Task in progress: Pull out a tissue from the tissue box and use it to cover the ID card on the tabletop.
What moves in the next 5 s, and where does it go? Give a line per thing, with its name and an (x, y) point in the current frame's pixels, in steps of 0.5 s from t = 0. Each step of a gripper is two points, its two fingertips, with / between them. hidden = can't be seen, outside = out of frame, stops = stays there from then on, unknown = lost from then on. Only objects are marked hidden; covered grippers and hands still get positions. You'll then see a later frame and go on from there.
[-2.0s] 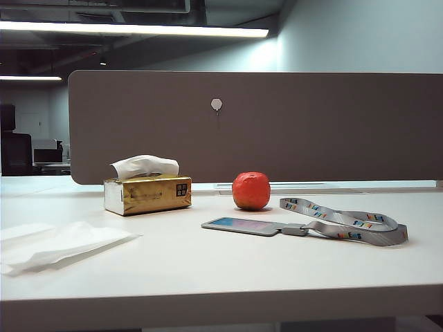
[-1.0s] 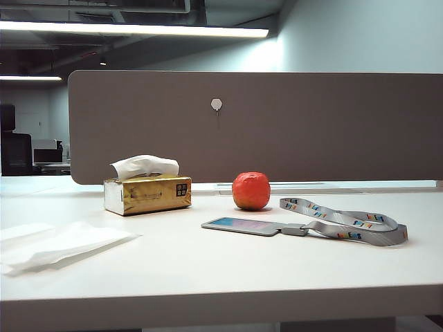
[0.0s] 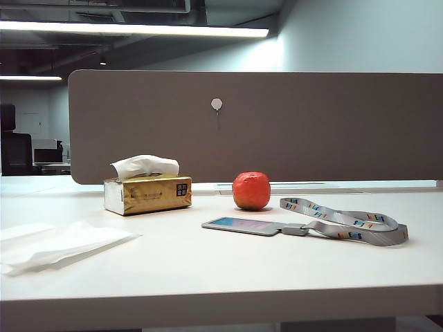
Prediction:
robot's right gripper: outside outside outside (224, 23)/(224, 23) (209, 55)/(209, 55) (181, 113)/(181, 113) (163, 129)/(175, 129) (158, 138)/(174, 136) (154, 145)/(170, 142) (165, 163)/(182, 160) (164, 163)/(181, 160)

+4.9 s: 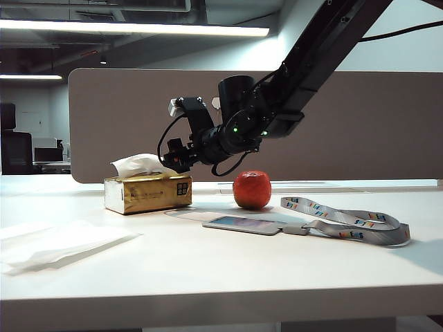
white tissue: (145, 167) (145, 167) (143, 167) (142, 164) (147, 146) (163, 109) (178, 116) (203, 120) (223, 144) (235, 169) (257, 126)
robot's right gripper: (164, 164)/(181, 160) (161, 156)/(178, 153) (157, 167)/(174, 164) (166, 166)/(166, 166) (165, 119)/(165, 119) (167, 66)/(167, 66) (179, 84)/(179, 84) (197, 72)/(197, 72) (204, 112)/(204, 112) (220, 120)/(220, 120) (235, 76)/(235, 76)

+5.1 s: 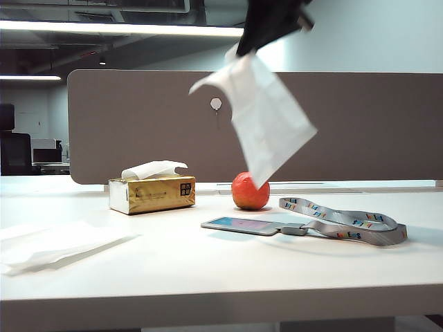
white tissue: (264, 114) (280, 118) (263, 173) (251, 186) (244, 194) (237, 194) (238, 212) (239, 219) stops
robot's right gripper: (243, 54)/(243, 54) (282, 11)/(282, 11) (252, 108)/(252, 108) (244, 147)/(244, 147) (242, 145)/(242, 145) (233, 144)/(250, 146) (220, 126)/(247, 131) outside outside outside outside

